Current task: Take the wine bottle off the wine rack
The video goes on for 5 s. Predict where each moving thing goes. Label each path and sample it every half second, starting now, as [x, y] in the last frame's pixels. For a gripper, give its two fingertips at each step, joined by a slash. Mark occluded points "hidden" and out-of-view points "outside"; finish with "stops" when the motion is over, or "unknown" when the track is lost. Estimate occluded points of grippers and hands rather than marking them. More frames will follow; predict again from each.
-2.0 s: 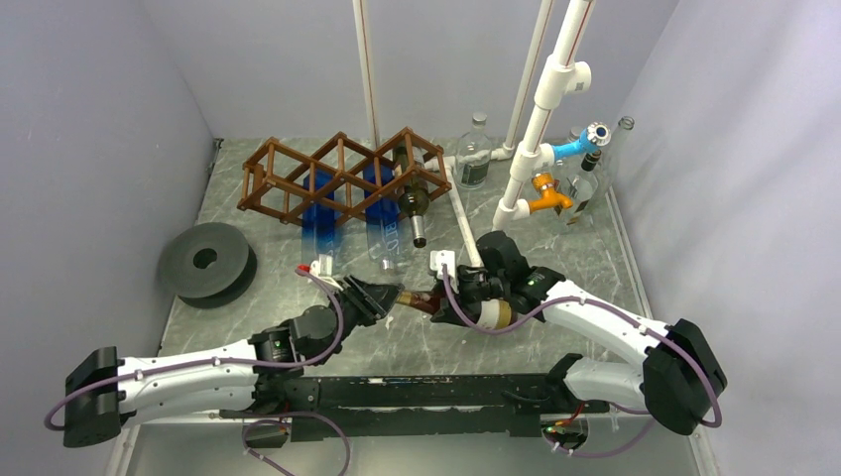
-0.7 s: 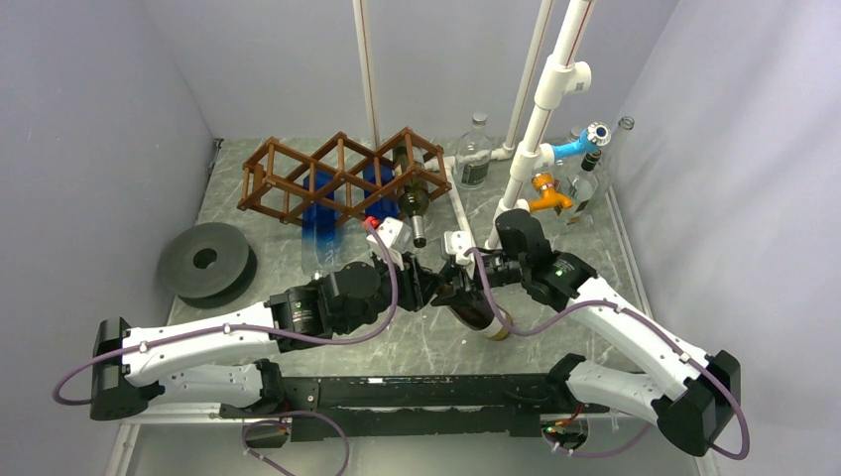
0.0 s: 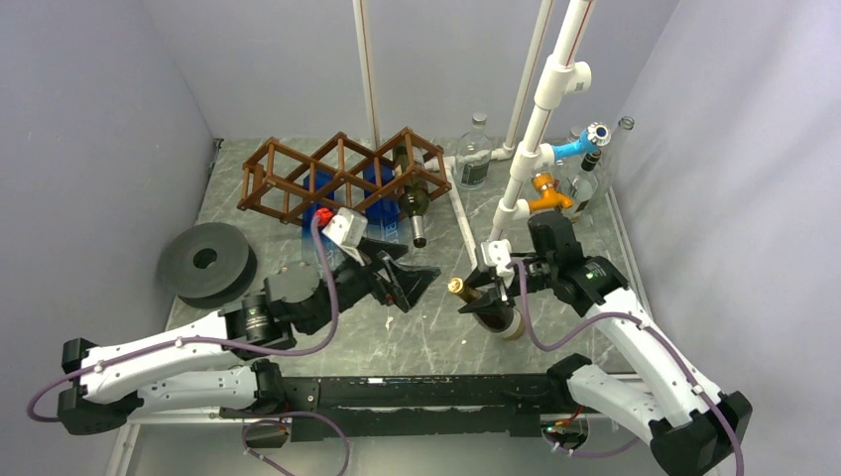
amber wine bottle with gold foil: [493, 310] [512, 308] [528, 295] [547, 276] [566, 257] [581, 238] [585, 228] stops
robot's left gripper: [408, 247]/[438, 268] [344, 210]/[383, 231] [338, 219]/[374, 242] [325, 214]/[363, 239] stops
robot's right gripper: [459, 308]/[456, 291] [493, 294]/[494, 277] [524, 272]/[531, 259] [545, 253]/[555, 243] [568, 227]/[580, 220] [586, 201]/[598, 197] [589, 194]/[602, 189] [583, 195]/[604, 185] [582, 194]/[621, 178] [581, 209]/[624, 197] [556, 239]/[592, 220]

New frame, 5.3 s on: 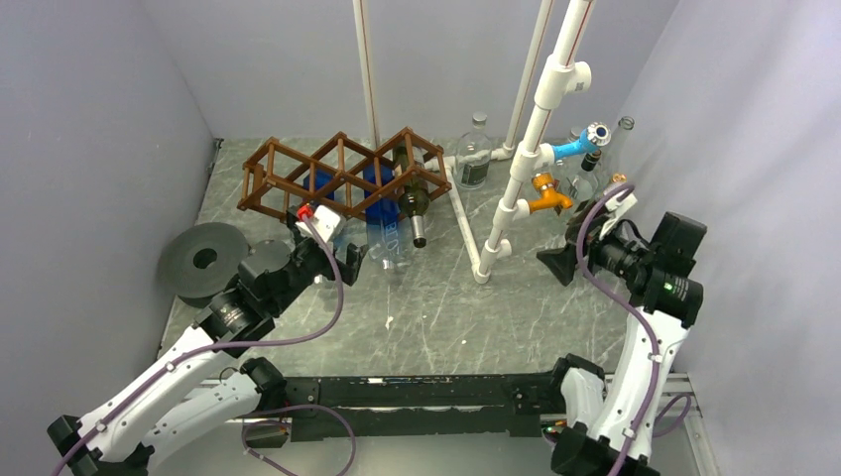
robot's left gripper: [330, 221]/[367, 245] [353, 242]/[384, 252] [378, 259]/[408, 258] [393, 245]/[422, 241] [401, 238]/[430, 230] [404, 228]/[430, 220] [413, 222]/[432, 216] [417, 221]/[432, 216] [420, 222]/[430, 218] [416, 225]/[425, 222] [412, 234]/[421, 231]
robot's right gripper: [538, 253]/[567, 229] [509, 289]/[526, 253] [494, 313]/[497, 272] [491, 325]/[491, 283] stops

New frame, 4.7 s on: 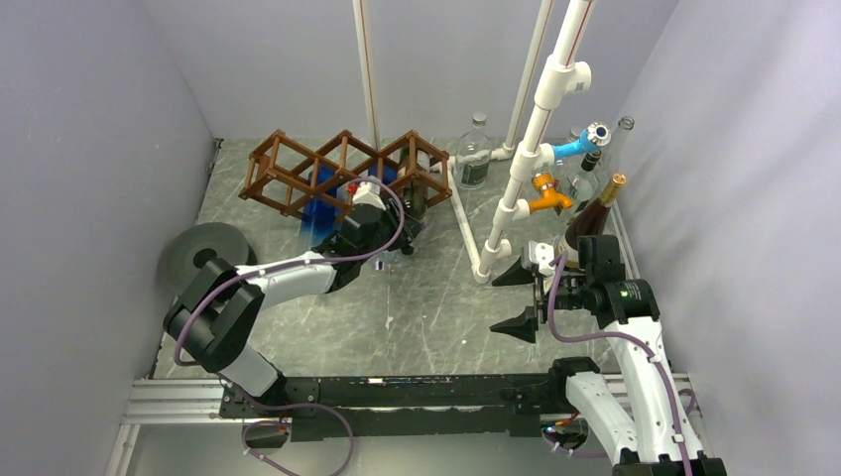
dark green wine bottle: [413, 196] [411, 210] [406, 224] [403, 235] [405, 241] [404, 254] [402, 270] [408, 282] [418, 298] [431, 317] [449, 329]
robot's left gripper: [414, 229]/[423, 225] [411, 241]/[419, 238] [404, 257]/[413, 255] [396, 272]/[404, 270] [397, 282]/[405, 282] [391, 298]/[399, 298] [387, 311]/[394, 312] [387, 322]/[394, 324] [388, 344]/[395, 346] [399, 352]/[406, 355] [416, 359]/[424, 362]

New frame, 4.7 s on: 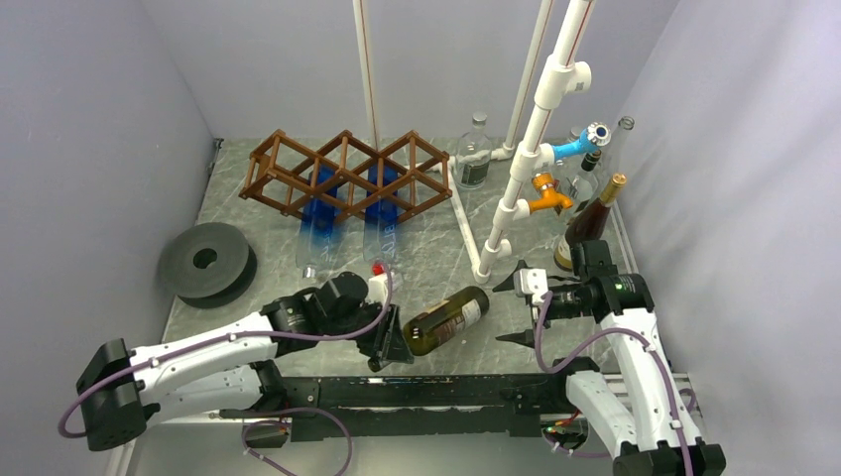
dark green wine bottle: [438, 326] [460, 332] [479, 329] [486, 328] [491, 327] [495, 326] [495, 322] [495, 321] [497, 317] [496, 313] [496, 309]
robot's left gripper: [405, 356]/[412, 359] [424, 359]/[431, 362] [441, 354]/[449, 356] [453, 350]/[460, 352] [450, 347]/[457, 349] [448, 340]/[464, 346] [432, 315]/[448, 327] [395, 288]/[414, 302] [384, 287]/[400, 302] [396, 282]/[412, 301] [407, 283]/[427, 303]
robot's right gripper: [496, 337]/[493, 292] [490, 340]/[483, 296] [481, 349]/[471, 306] [481, 349]/[471, 309] [479, 346]/[471, 312] [483, 346]/[476, 312] [485, 343]/[479, 308] [486, 341]/[482, 307] [486, 337]/[484, 303] [484, 332]/[485, 299] [482, 328]/[485, 296]

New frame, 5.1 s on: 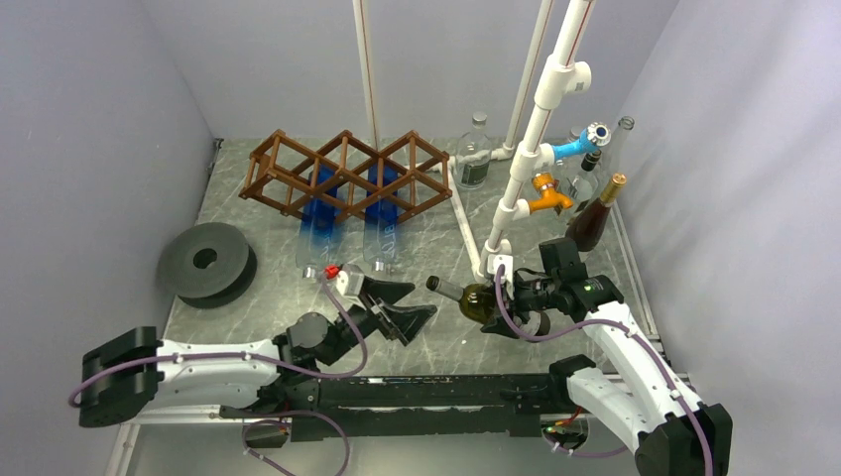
dark green wine bottle: [495, 308] [495, 308] [495, 308] [495, 307] [478, 303] [440, 306] [396, 295] [345, 280] [303, 257] [268, 227] [233, 195]
robot's left gripper: [414, 285]/[435, 306] [435, 274]/[458, 289] [452, 278]/[468, 286] [463, 280]/[469, 283] [448, 277]/[455, 281] [416, 270]/[425, 275] [385, 260]/[395, 265] [336, 242]/[348, 247] [295, 220]/[308, 224] [258, 189]/[273, 191] [210, 152]/[226, 151]
robot's right gripper: [482, 327]/[485, 295] [481, 326]/[485, 295] [482, 326]/[485, 295] [482, 325]/[485, 293] [480, 326]/[483, 285] [486, 319]/[492, 276] stops

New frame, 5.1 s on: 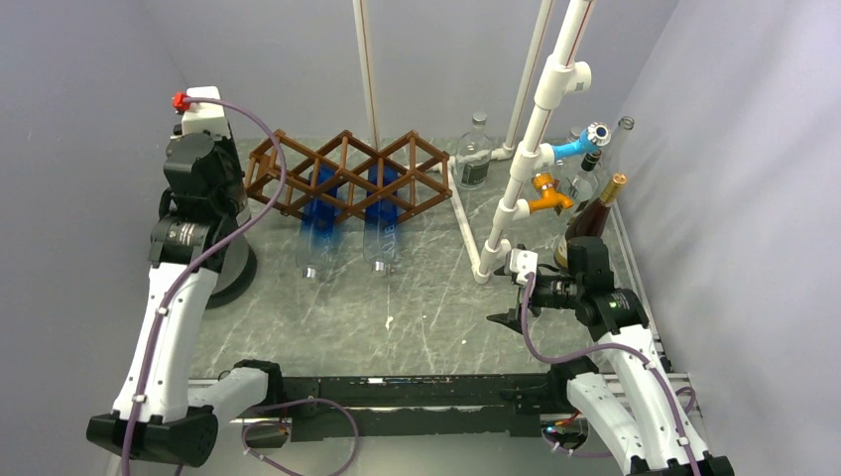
dark green wine bottle: [227, 187] [200, 167] [200, 158] [210, 165] [225, 175] stops
robot's left gripper: [204, 144]/[219, 142] [169, 123]/[183, 119] [164, 116]/[178, 112] [182, 124]/[194, 121] [204, 138]/[215, 136] [197, 136]/[222, 131] [181, 131]/[220, 118] [188, 162]/[220, 138] [228, 204]/[253, 181] [265, 238]/[288, 221] [292, 250]/[314, 240]

